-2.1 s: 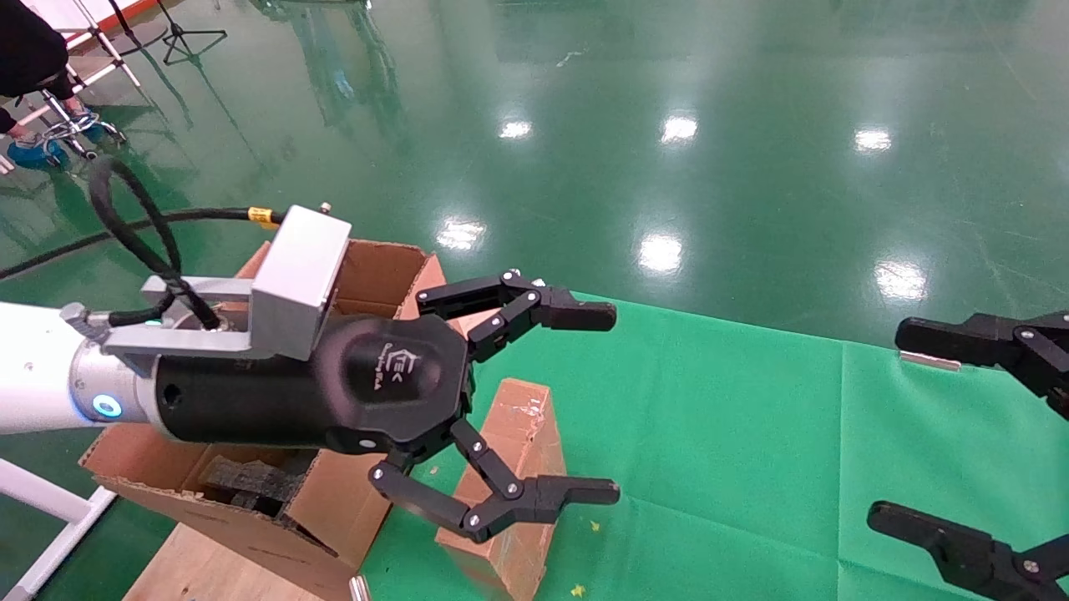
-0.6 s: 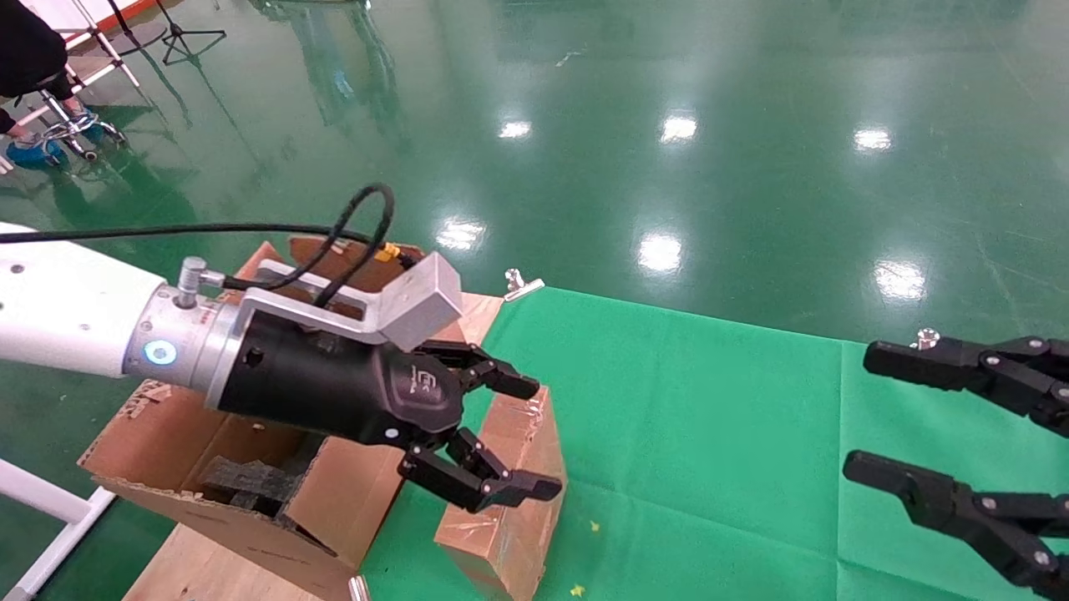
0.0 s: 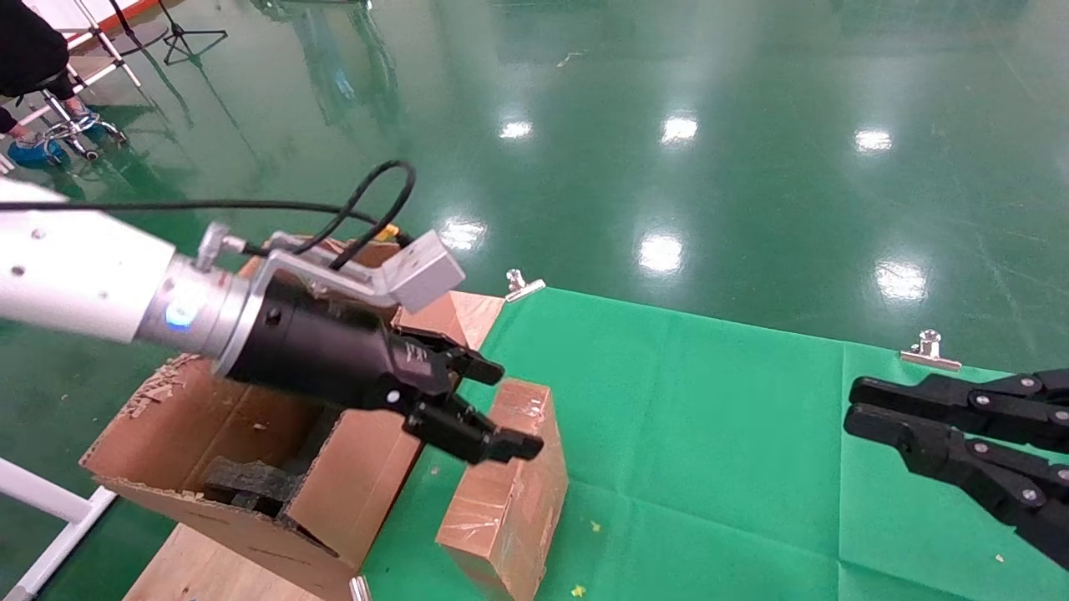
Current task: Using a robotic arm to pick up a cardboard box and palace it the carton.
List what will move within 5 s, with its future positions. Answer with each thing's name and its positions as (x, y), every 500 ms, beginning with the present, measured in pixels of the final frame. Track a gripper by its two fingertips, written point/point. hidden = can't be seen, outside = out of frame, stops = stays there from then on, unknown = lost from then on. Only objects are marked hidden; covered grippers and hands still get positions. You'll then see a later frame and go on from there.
small taped cardboard box: (504, 489) (504, 489) (504, 489) (504, 489) (505, 492) (506, 497) (470, 378) (341, 173) (214, 250) (217, 307) (221, 364)
robot's left gripper: (537, 451)/(514, 385) (528, 470)/(491, 416) (525, 516)/(485, 460) (522, 529)/(483, 470) (522, 526)/(487, 473) (520, 516)/(497, 483) (505, 360)/(494, 351) (309, 175)/(300, 171) (199, 262)/(190, 258) (191, 330)/(183, 328) (198, 357)/(190, 355)
robot's right gripper: (1014, 473)/(1018, 440) (1014, 461)/(1015, 452) (1014, 460)/(1015, 452) (1014, 461)/(1015, 451) (1015, 480)/(1021, 434) (1030, 522)/(1044, 407) (1057, 562)/outside (1066, 573)/outside stops

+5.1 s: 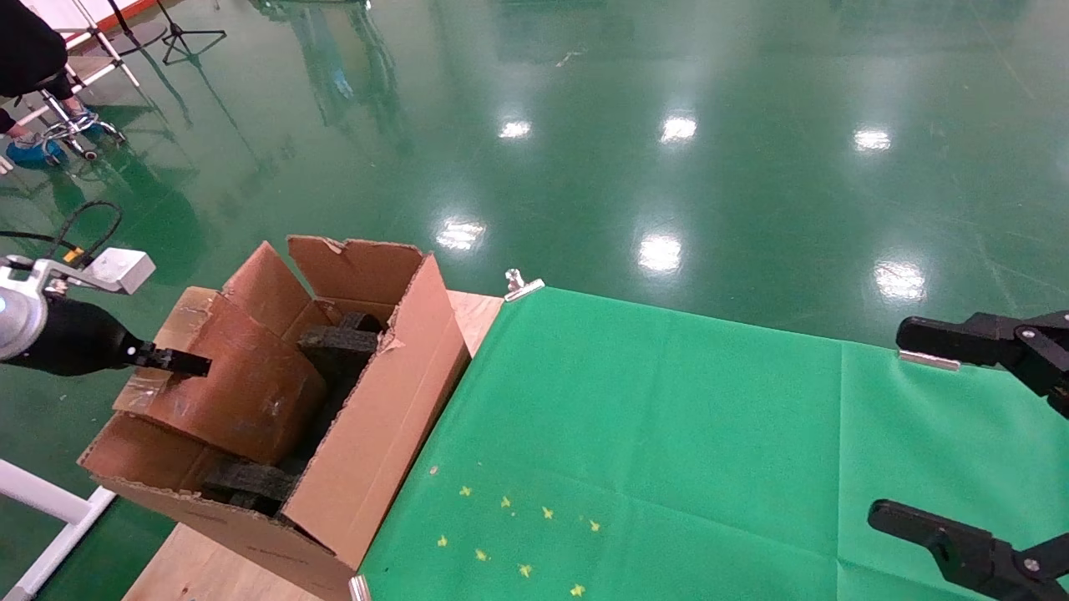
small taped cardboard box: (222, 376) (234, 380) (249, 387) (262, 396) (272, 402) (284, 410) (297, 417) stops
robot's left gripper: (198, 357)/(190, 355) (211, 363)/(204, 361) (236, 382)/(229, 380) (262, 398)/(256, 396) (272, 405)/(266, 404) (273, 403)/(261, 400) (277, 397)/(246, 390) (288, 356)/(242, 348) (323, 235)/(278, 238) (378, 175)/(347, 194) (409, 180)/(381, 198)

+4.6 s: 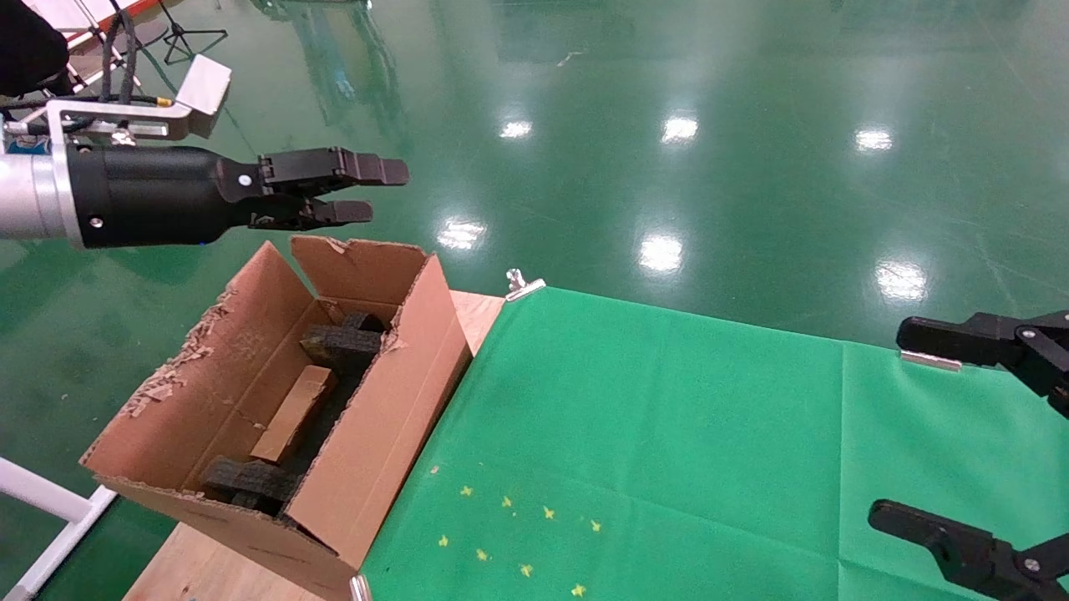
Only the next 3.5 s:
robot's left gripper: (385, 173)/(356, 195) (420, 186)/(392, 200) (487, 235)/(462, 219) (544, 302)/(525, 248) (588, 397)/(580, 291) (611, 487)/(612, 336) (610, 483)/(611, 334) (609, 477)/(609, 331)

